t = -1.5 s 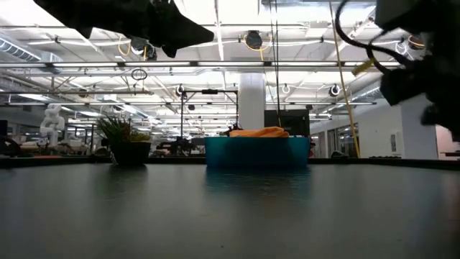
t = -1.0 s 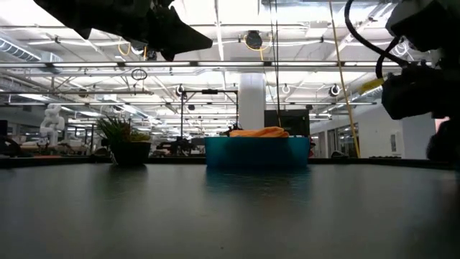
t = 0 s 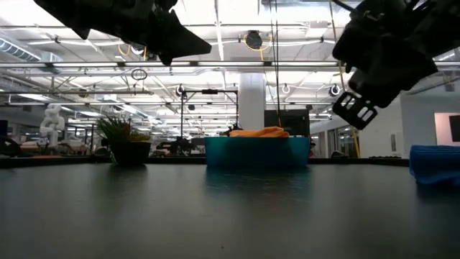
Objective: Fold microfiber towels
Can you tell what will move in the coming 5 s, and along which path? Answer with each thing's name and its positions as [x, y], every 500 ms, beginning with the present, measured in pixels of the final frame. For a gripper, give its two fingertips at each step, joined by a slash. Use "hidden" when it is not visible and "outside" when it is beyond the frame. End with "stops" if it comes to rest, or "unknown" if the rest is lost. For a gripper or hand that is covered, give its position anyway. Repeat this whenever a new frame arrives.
blue microfiber towel: [444, 165] [444, 167] [443, 168] [416, 161] [349, 144] [307, 134] [300, 133] [298, 133] [265, 135] [211, 139] [175, 142]
left gripper: [211, 51]/[211, 47] [210, 53]/[210, 49] [210, 55]/[210, 51] [217, 62]/[217, 57] [234, 75]/[235, 67] [259, 83]/[263, 71] [276, 88]/[283, 73] [281, 86]/[286, 78] [250, 76]/[253, 72] [194, 65]/[197, 63] [167, 70]/[170, 67]
right gripper: [362, 98]/[385, 106] [382, 121]/[402, 125] [403, 143]/[419, 144] [394, 143]/[406, 140] [341, 108]/[347, 103] [306, 88]/[308, 81] [299, 89]/[300, 83] [296, 89]/[298, 83] [296, 92]/[295, 86] [295, 98]/[290, 91] [283, 111]/[280, 106]

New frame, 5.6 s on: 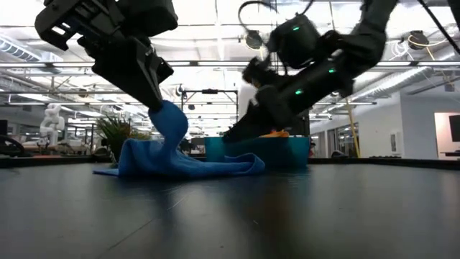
blue microfiber towel: [173, 154] [173, 154] [173, 154] [173, 154] [173, 154] [180, 152] [193, 132] [215, 77] [223, 97] [235, 132] [244, 147]
left gripper: [157, 111]/[162, 108] [157, 111]/[162, 108] [157, 111]/[162, 108] [159, 110]/[164, 107] [159, 109]/[164, 106] [156, 105]/[162, 102] [155, 101]/[160, 98] outside [119, 7]/[125, 5] [148, 72]/[153, 70] [162, 115]/[166, 113]
right gripper: [227, 142]/[223, 137] [232, 161]/[226, 156] [246, 159]/[238, 154] [248, 159]/[238, 155] [244, 161]/[238, 158] [239, 140]/[235, 137] [236, 122]/[233, 119] outside [308, 10]/[305, 6] [311, 80]/[308, 77] [307, 104]/[303, 101]

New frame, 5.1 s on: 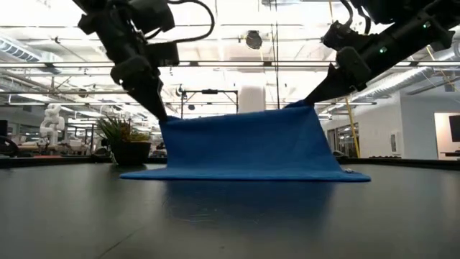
blue microfiber towel: [246, 149] [252, 147] [258, 146] [260, 148] [262, 152] [264, 161] [267, 169] stops
left gripper: [163, 122]/[167, 119] [157, 127]/[161, 124] [151, 133]/[154, 129] [148, 136]/[151, 132] [146, 137]/[150, 134] [147, 135]/[153, 132] [147, 132]/[155, 131] [144, 137]/[153, 135] [144, 141]/[153, 137] [162, 129]/[169, 125] [180, 117]/[185, 113]
right gripper: [305, 106]/[302, 103] [328, 104]/[324, 100] [350, 102]/[347, 96] [359, 111]/[356, 105] [362, 124]/[358, 118] [353, 140]/[347, 135] [345, 156]/[335, 152] [337, 158]/[330, 154] [330, 154]/[326, 150] [324, 143]/[320, 138] [318, 132]/[315, 127]

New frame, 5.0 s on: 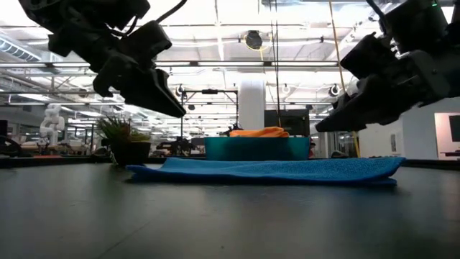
left gripper: [180, 117]/[185, 113] [182, 116]/[187, 112] [184, 114]/[189, 111] [197, 94]/[201, 91] [206, 78]/[208, 73] [206, 81]/[208, 73] [203, 117]/[207, 112] [207, 113]/[210, 108] [211, 121]/[214, 116] [201, 138]/[205, 133] [218, 132]/[222, 125]
right gripper: [318, 132]/[315, 127] [324, 142]/[320, 137] [329, 153]/[325, 148] [323, 150]/[319, 145] [317, 147]/[313, 143] [310, 130]/[307, 124] [321, 157]/[316, 150] [338, 163]/[330, 158] [341, 162]/[333, 158] [345, 162]/[338, 158] [345, 156]/[339, 153]

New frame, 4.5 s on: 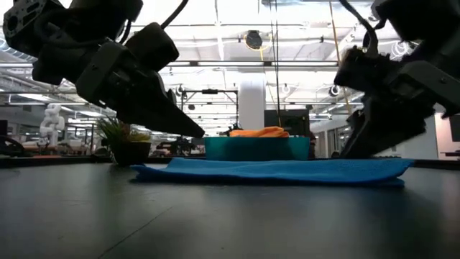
blue microfiber towel: [275, 172] [276, 171] [278, 170] [285, 166] [305, 148] [300, 144] [296, 140] [291, 141] [279, 138] [272, 142] [272, 143]
left gripper: [201, 138]/[205, 133] [218, 132]/[222, 125] [235, 125]/[239, 117] [258, 115]/[262, 106] [295, 94]/[302, 83] [298, 83]/[304, 75] [299, 77]/[305, 70] [300, 79]/[305, 73] [296, 70]/[301, 64] [290, 78]/[294, 73] [288, 81]/[293, 76]
right gripper: [345, 162]/[338, 158] [345, 156]/[339, 153] [345, 151]/[339, 147] [340, 137]/[335, 133] [317, 96]/[313, 90] [311, 82]/[307, 76] [309, 72]/[305, 65] [318, 73]/[313, 57] [320, 99]/[322, 77] [321, 85]/[338, 55] [326, 64]/[336, 42]

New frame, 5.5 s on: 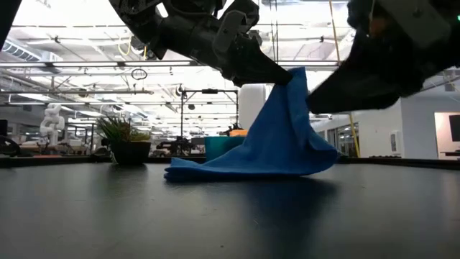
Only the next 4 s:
blue microfiber towel: [272, 143] [270, 143] [269, 143] [264, 130] [263, 87] [185, 55] [162, 48] [190, 54] [217, 60]
left gripper: [288, 81]/[293, 76] [288, 81]/[293, 76] [287, 80]/[292, 75] [281, 60]/[285, 54] outside outside outside outside outside
right gripper: [312, 112]/[306, 101] [309, 127]/[304, 118] [313, 136]/[308, 129] [316, 108]/[313, 104] outside outside outside outside [267, 9]/[263, 3]

